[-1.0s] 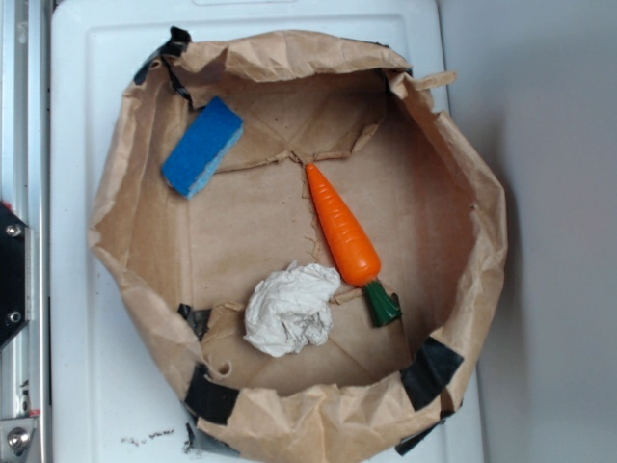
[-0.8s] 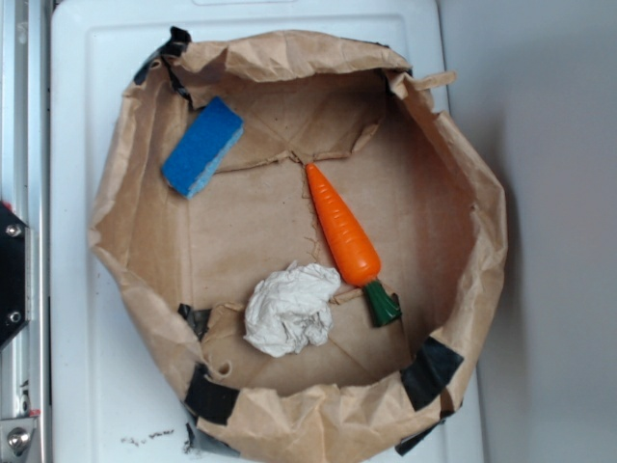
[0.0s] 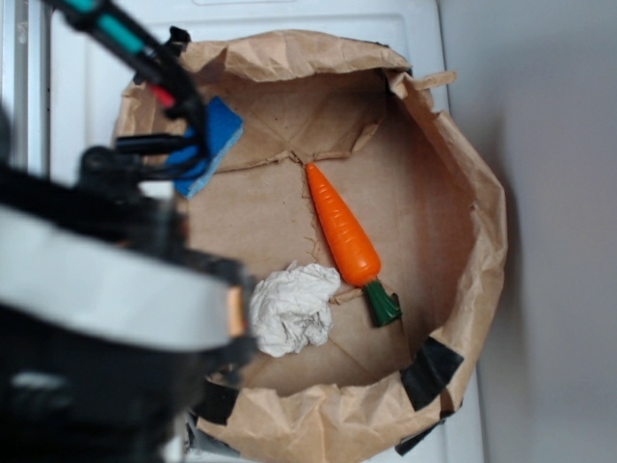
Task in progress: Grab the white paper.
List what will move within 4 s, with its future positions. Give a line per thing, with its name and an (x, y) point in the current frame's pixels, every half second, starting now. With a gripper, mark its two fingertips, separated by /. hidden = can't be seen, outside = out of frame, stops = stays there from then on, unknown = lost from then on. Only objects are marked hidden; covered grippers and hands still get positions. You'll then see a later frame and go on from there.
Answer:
crumpled white paper: (291, 309) (291, 309) (291, 309) (291, 309) (291, 309) (291, 309) (297, 310) (309, 283) (320, 226)
black robot gripper: (169, 207)/(178, 434) (173, 159)/(177, 386) (174, 150)/(176, 376) (244, 182)/(248, 348) (284, 191)/(305, 321) (251, 247)/(285, 351) (260, 285)/(304, 352) (277, 254)/(299, 324) (289, 195)/(304, 268)

